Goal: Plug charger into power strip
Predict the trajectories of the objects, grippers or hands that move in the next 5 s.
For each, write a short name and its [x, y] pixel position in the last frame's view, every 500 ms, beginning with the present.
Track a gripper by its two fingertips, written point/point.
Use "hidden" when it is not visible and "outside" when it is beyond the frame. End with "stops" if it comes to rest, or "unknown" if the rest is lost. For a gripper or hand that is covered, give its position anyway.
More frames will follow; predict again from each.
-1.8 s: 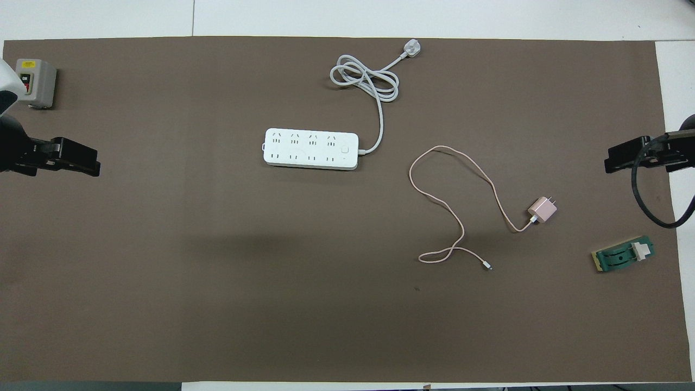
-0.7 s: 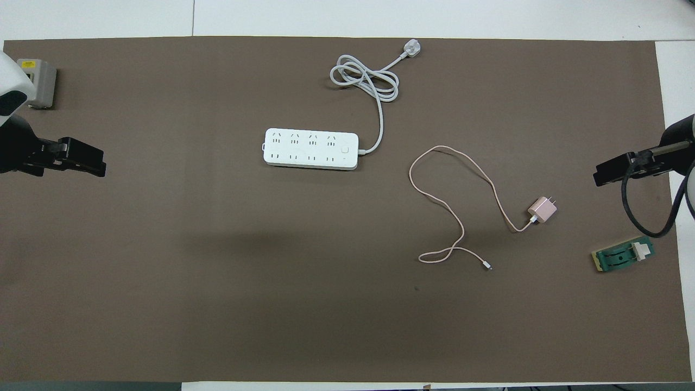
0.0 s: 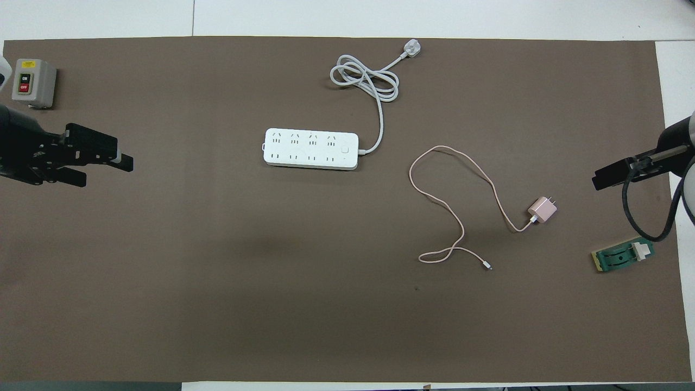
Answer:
robot's left gripper: [128, 165]/[84, 180] [161, 136]/[132, 159] [166, 100]/[162, 125] [194, 90]/[203, 113] [201, 91]/[213, 109] [211, 93]/[225, 111] [218, 110]/[233, 125] [216, 145]/[232, 154] [220, 168]/[234, 177] [217, 168]/[232, 181] [228, 158]/[243, 174]
robot's right gripper: [650, 169]/[598, 183] [648, 168]/[599, 186] [644, 166]/[596, 185] [643, 171]/[595, 188] [632, 195]/[583, 180] [620, 198]/[581, 167] [607, 213]/[576, 175] [583, 222]/[558, 183] [578, 210]/[556, 172] [574, 218]/[547, 185] [578, 220]/[546, 193]

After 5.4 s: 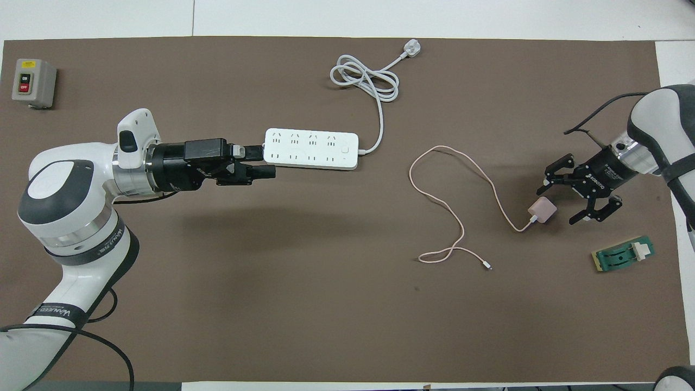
pink charger with cable: [543, 210] [543, 210] [543, 210] [543, 210] [543, 210] [543, 210] [541, 209] [539, 208] [527, 191] [500, 167] [453, 143]
robot's left gripper: [261, 152]/[273, 169] [276, 148]/[286, 165] [293, 146]/[301, 162] stops
robot's right gripper: [569, 220]/[538, 194] [570, 218]/[542, 189] [561, 216]/[534, 188] [560, 217]/[533, 189] [558, 220]/[531, 192] [555, 220]/[530, 194] [547, 217]/[531, 201] [545, 216]/[531, 202] [536, 203]/[524, 188] [501, 176]/[491, 157] [451, 153]/[444, 132]

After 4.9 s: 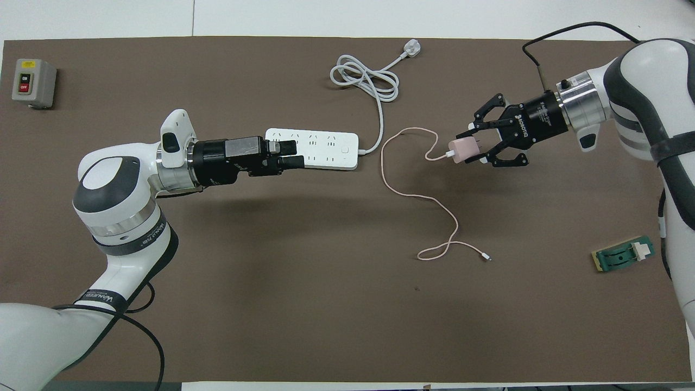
pink charger with cable: [465, 149] [419, 125] [377, 128] [343, 133] [324, 135] [316, 137] stops
robot's left gripper: [294, 146]/[301, 159] [293, 146]/[301, 159] [297, 145]/[303, 157] [302, 143]/[306, 155] [308, 138]/[310, 150] [310, 139]/[311, 149] [311, 137]/[311, 145] [308, 132]/[308, 141] [308, 128]/[308, 137] stops
robot's right gripper: [464, 160]/[456, 139] [419, 137]/[415, 115] [373, 140]/[370, 117] [344, 145]/[341, 121] [319, 150]/[317, 126] stops

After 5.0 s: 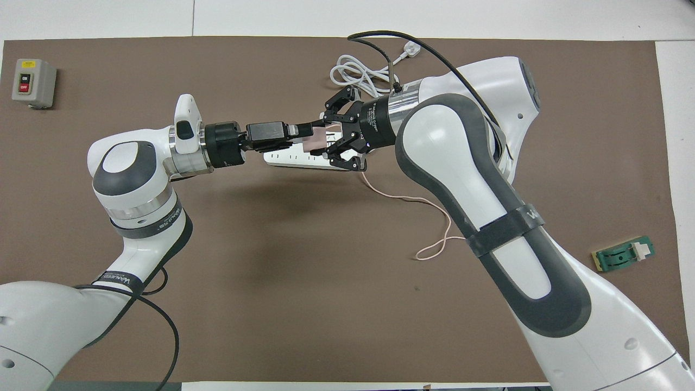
pink charger with cable: [314, 138] [314, 138] [314, 138] [314, 138] [303, 134] [251, 113] [197, 101] [148, 123] [118, 156] [113, 157] [92, 147]
robot's left gripper: [309, 127]/[309, 133] [310, 127]/[310, 131] [310, 127]/[310, 130] [310, 128]/[310, 131] [302, 125]/[301, 127] [244, 101]/[242, 102] [194, 85]/[188, 90] [148, 112]/[137, 119] [119, 143]/[104, 152] [115, 143]/[102, 152] [90, 133]/[75, 143]
robot's right gripper: [314, 151]/[312, 127] [314, 151]/[312, 127] [314, 151]/[312, 127] [315, 153]/[313, 125] [332, 161]/[327, 113] [377, 155]/[360, 109] [482, 164]/[450, 121] [578, 176]/[530, 143] [639, 184]/[584, 162] [649, 187]/[592, 171] [670, 180]/[608, 172]

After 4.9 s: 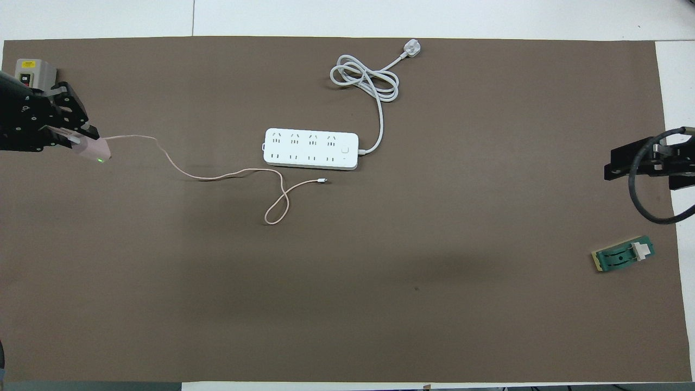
pink charger with cable: [92, 148] [91, 144] [91, 142] [76, 138] [113, 126] [179, 126] [206, 136] [220, 147] [236, 152] [251, 156] [260, 159]
robot's left gripper: [92, 134]/[77, 144] [85, 130]/[74, 145] [84, 129]/[75, 146] [66, 125]/[59, 144] [91, 114]/[87, 132] [179, 119]/[177, 134] [199, 128]/[198, 142] [216, 144]/[215, 158] [229, 149]/[228, 163] [246, 152]/[244, 166] [257, 155]/[255, 168]

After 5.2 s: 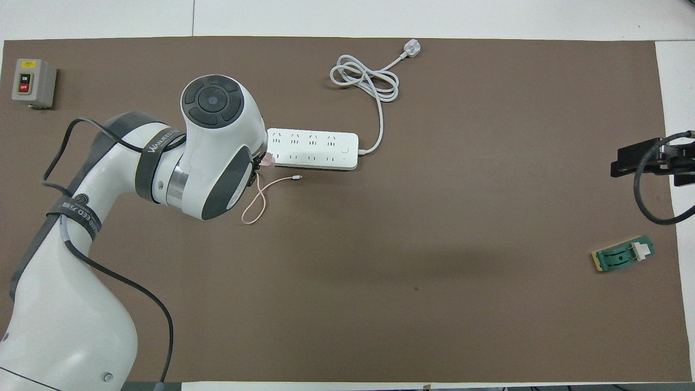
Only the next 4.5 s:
robot's left gripper: [257, 152]/[254, 165] [257, 142]/[255, 156] [263, 143]/[261, 156] [267, 145]/[266, 158] stops

